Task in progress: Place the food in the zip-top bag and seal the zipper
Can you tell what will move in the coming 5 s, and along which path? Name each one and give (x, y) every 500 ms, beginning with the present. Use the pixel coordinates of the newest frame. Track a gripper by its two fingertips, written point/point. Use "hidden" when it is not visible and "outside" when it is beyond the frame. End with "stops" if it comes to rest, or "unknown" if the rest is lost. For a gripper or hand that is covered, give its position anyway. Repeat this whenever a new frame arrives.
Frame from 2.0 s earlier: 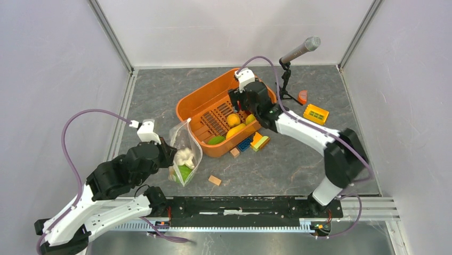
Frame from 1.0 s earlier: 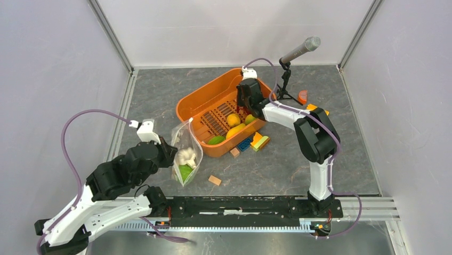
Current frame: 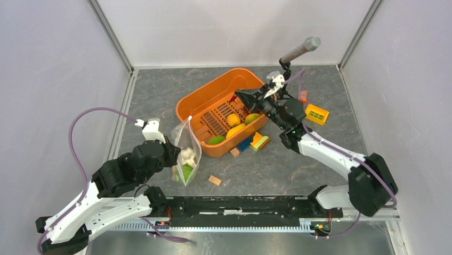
clear zip-top bag: (186, 152) (188, 153) (189, 153) (185, 153) (177, 151) (181, 147) (173, 146) (176, 148) (179, 151) stops
red chili pepper: (234, 98) (209, 137) (195, 156) (189, 157) (178, 160) (185, 155) (176, 155) (178, 157) (180, 159) stops
robot's left gripper: (179, 149)/(179, 149) (181, 150)/(182, 150) (183, 151)/(184, 151) (179, 149)/(180, 149) (166, 146)/(166, 146) (168, 141)/(168, 141) (164, 141)/(164, 141) (169, 145)/(169, 145) (171, 146)/(171, 146) stops
robot's right gripper: (236, 91)/(236, 91) (208, 142)/(208, 142) (189, 148)/(189, 148) (188, 146)/(191, 131) (218, 117)/(230, 105) (237, 124)/(247, 113) (231, 106)/(244, 96) (248, 116)/(264, 112) (237, 100)/(253, 91) (247, 113)/(262, 103) (241, 110)/(253, 102)

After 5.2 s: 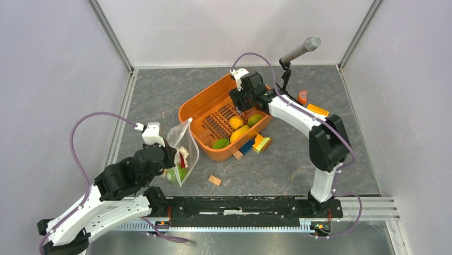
clear zip-top bag: (182, 153) (182, 154) (182, 156) (183, 156) (185, 156) (186, 156) (181, 156) (177, 156) (175, 157) (171, 154) (169, 151)
dark red apple: hidden (226, 109) (200, 149) (197, 149) (193, 148) (190, 148) (185, 153) (180, 158) (178, 159) (176, 155) (173, 152)
robot's left gripper: (175, 149)/(175, 149) (178, 151)/(179, 151) (181, 153)/(182, 153) (182, 154)/(182, 154) (180, 152)/(180, 152) (176, 151)/(176, 151) (172, 150)/(173, 150) (166, 148)/(166, 148) (163, 148)/(163, 148) (156, 145)/(156, 145) (153, 145)/(153, 145)
robot's right gripper: (238, 106)/(250, 99) (227, 111)/(237, 102) (201, 159)/(201, 141) (195, 161)/(197, 143) (193, 153)/(198, 135) (190, 155)/(195, 133) (193, 147)/(199, 126) (228, 110)/(244, 98) (229, 122)/(240, 109) (238, 141)/(246, 128) (233, 134)/(239, 126)

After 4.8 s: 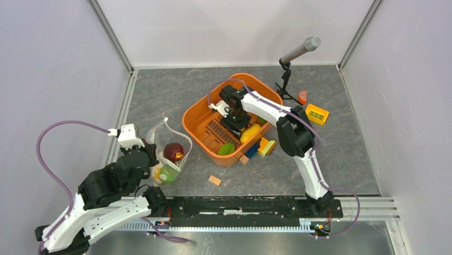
orange plastic basket: (232, 119) (222, 111) (222, 111) (222, 111) (222, 111) (222, 111) (222, 111) (222, 112) (227, 117) (237, 127) (235, 121)
clear zip-top bag: (169, 151) (168, 151) (168, 151) (170, 155) (175, 162) (180, 163) (183, 160) (184, 159) (179, 161) stops
dark red apple: (174, 152) (172, 151) (172, 151) (176, 156) (183, 163) (188, 163) (190, 161) (190, 161) (183, 163) stops
small round orange fruit: hidden hidden (217, 105) (206, 117) (190, 147) (181, 152) (177, 151) (174, 152) (168, 153) stops
green-yellow citrus fruit: (261, 121) (254, 111) (254, 111) (254, 111) (254, 111) (254, 111) (254, 111) (254, 111) hidden (260, 124) hidden
yellow oblong mango: (250, 133) (238, 126) (238, 126) (238, 126) (238, 126) (238, 126) hidden hidden (241, 131) (244, 137) (242, 137)
flat green vegetable: (226, 149) (210, 138) (210, 138) (210, 138) (210, 138) hidden hidden (212, 139) (218, 145) (224, 154) (223, 152)
robot's left gripper: (154, 145)/(154, 145) (154, 144)/(154, 144) (154, 144)/(154, 144) (163, 147)/(163, 147) (172, 151)/(172, 151) (172, 150)/(172, 150) (169, 148)/(169, 148) (167, 150)/(167, 150) (163, 152)/(163, 152) (158, 153)/(158, 153) (158, 153)/(158, 153)
robot's right gripper: (238, 138)/(244, 130) (219, 114)/(226, 107) (214, 111)/(221, 103) (197, 127)/(199, 114) (188, 163)/(188, 149) (183, 155)/(186, 141) (182, 162)/(185, 140) (231, 117)/(250, 112) (237, 107)/(256, 108) (255, 136)/(272, 130) (244, 126)/(261, 118)

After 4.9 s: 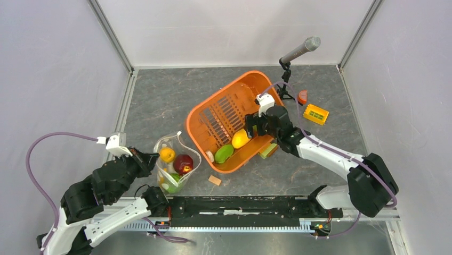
orange plastic basket: (235, 122) (229, 114) stops
green-yellow citrus fruit: hidden hidden (261, 119) hidden (251, 113) (238, 113) (199, 145) (190, 157) (184, 166) (179, 173) (179, 173)
yellow oblong mango: (242, 137) (242, 131) (242, 131) (233, 126) stops
flat green vegetable: (224, 154) (219, 143) (219, 143) (219, 143) (219, 143) (219, 143) hidden hidden hidden hidden (219, 143)
robot's left gripper: (158, 153)/(158, 153) (159, 153)/(159, 153) (159, 153)/(159, 153) (155, 154)/(156, 154) (159, 153)/(159, 153) (168, 154)/(168, 153) (169, 154)/(170, 154) (168, 155)/(169, 155) (161, 155)/(161, 155) stops
robot's right gripper: (245, 127)/(262, 119) (242, 117)/(259, 109) (247, 120)/(262, 108) (252, 130)/(261, 122) (244, 113)/(254, 104) (230, 118)/(239, 110) (191, 155)/(194, 140) (178, 165)/(182, 149) (170, 170)/(174, 148) (181, 158)/(189, 135) (220, 122)/(236, 109)

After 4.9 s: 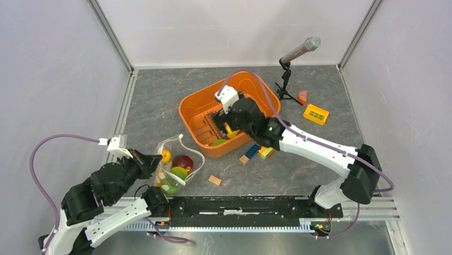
green-yellow citrus fruit: (179, 173) (179, 174) (179, 175) (179, 175) (179, 175) (180, 175) (182, 175) (183, 174) (189, 176) (193, 178) (193, 178)
yellow oblong mango: (234, 126) hidden hidden (230, 124) (229, 104) (224, 107) (201, 138) (181, 159) (189, 155) (203, 142) (218, 134)
flat green vegetable: (219, 143) (223, 147) (226, 151) (227, 151) (227, 151) (227, 151) hidden hidden hidden hidden hidden
robot's left gripper: (161, 155)/(161, 155) (162, 156)/(162, 156) (161, 157)/(162, 157) (161, 157)/(161, 157) (162, 157)/(162, 157) (162, 157)/(162, 156) (165, 155)/(166, 155) (166, 155)/(166, 155) (166, 154)/(167, 154) (173, 155)/(184, 154) (179, 156)/(194, 155)
robot's right gripper: (217, 123)/(233, 109) (233, 145)/(245, 131) (241, 149)/(250, 136) (241, 145)/(247, 136) (234, 117)/(242, 108) (226, 128)/(232, 118) (205, 160)/(206, 147) (194, 172)/(194, 159) (196, 171)/(196, 158) (209, 157)/(213, 145) (218, 151)/(224, 141)

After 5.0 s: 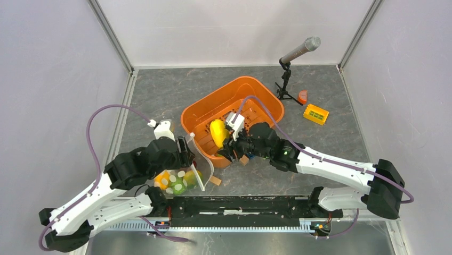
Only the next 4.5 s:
orange plastic basket: (232, 121) (232, 121) (232, 121) (232, 121) (232, 119) (232, 118) (227, 111) (220, 101) (217, 97) (217, 97)
clear zip-top bag: (184, 166) (184, 166) (183, 166) (181, 165) (182, 165) (183, 164) (181, 163) (187, 166) (194, 168) (193, 169)
small round orange fruit: hidden hidden hidden hidden hidden (169, 151) (167, 149) (175, 151) (184, 152) (184, 154)
green-yellow citrus fruit: (193, 178) (193, 178) (195, 174) (192, 175) (192, 173) (193, 173) (191, 172) (197, 176) (203, 180) (203, 182)
yellow oblong mango: (219, 133) (218, 134) (197, 156) (189, 163) (190, 163) (193, 161) (191, 160) (197, 164) (204, 169) (205, 171)
flat green vegetable: hidden hidden hidden hidden hidden (225, 148) (220, 139) hidden hidden hidden
robot's left gripper: (179, 156)/(194, 155) (184, 154)/(185, 154) (179, 153)/(179, 153) (177, 153)/(177, 153) (176, 153)/(176, 153) (173, 153)/(173, 153) (170, 152)/(171, 152) (176, 154)/(177, 154) (184, 156)/(185, 156) (187, 158)/(188, 158)
robot's right gripper: (218, 151)/(224, 140) (216, 152)/(222, 142) (203, 173)/(205, 161) (200, 178)/(203, 166) (198, 179)/(203, 160) (233, 157)/(239, 149) (238, 146)/(243, 142) (222, 130)/(232, 123) (225, 162)/(229, 154) (221, 174)/(225, 167)

